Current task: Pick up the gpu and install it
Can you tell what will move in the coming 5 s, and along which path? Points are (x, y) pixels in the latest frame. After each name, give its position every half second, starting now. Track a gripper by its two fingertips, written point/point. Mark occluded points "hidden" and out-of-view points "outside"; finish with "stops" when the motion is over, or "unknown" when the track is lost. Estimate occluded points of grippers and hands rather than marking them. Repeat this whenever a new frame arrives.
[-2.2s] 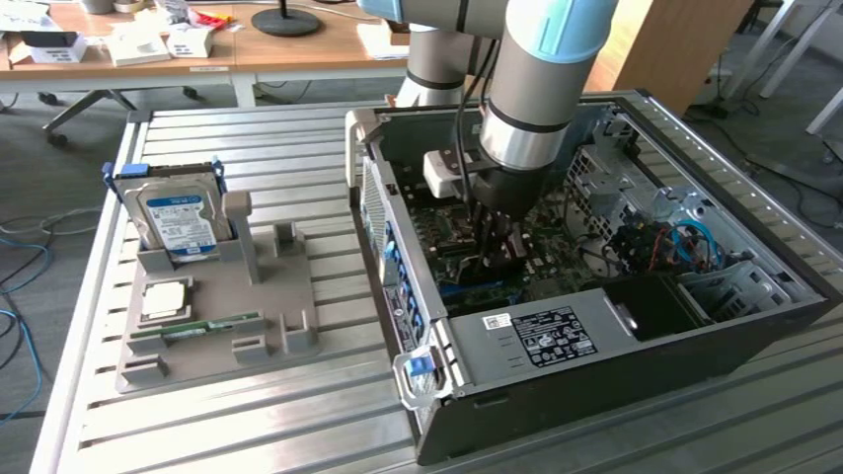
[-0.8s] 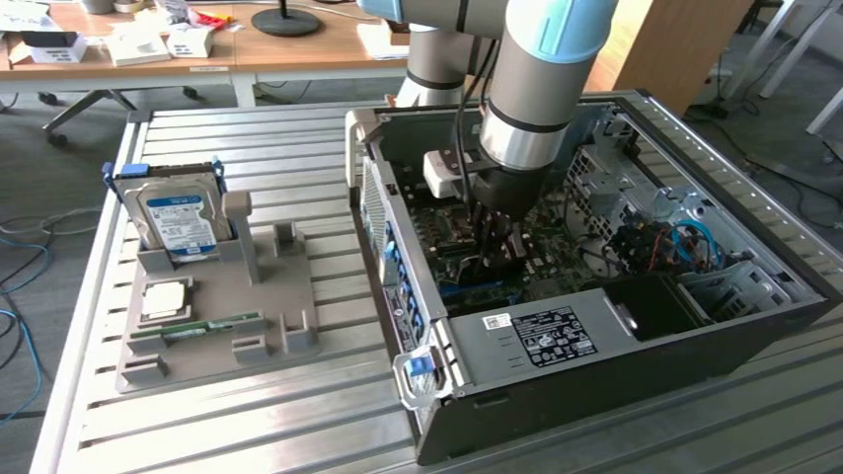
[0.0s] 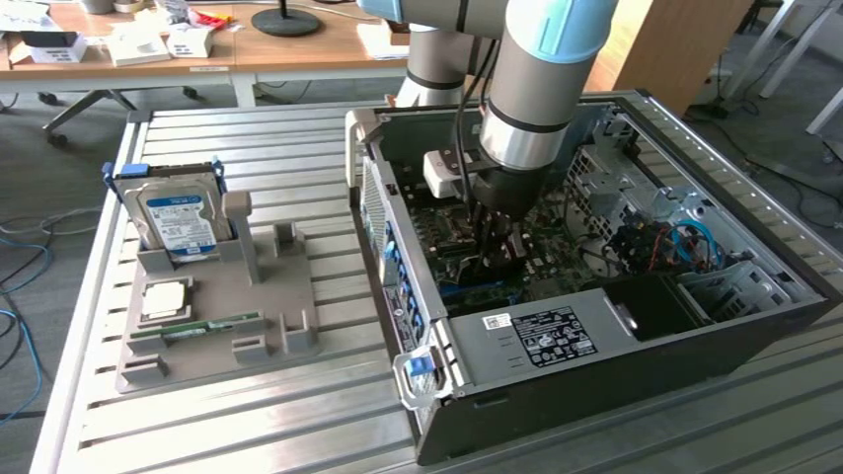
gripper: (477, 261)/(481, 271) (477, 261)/(481, 271) (477, 261)/(481, 271) (477, 261)/(481, 271) (476, 259)/(482, 273) (473, 253)/(486, 278) (474, 246)/(488, 275) (477, 237)/(491, 266) (479, 229)/(494, 258) (481, 222)/(496, 251) (481, 221)/(497, 250)

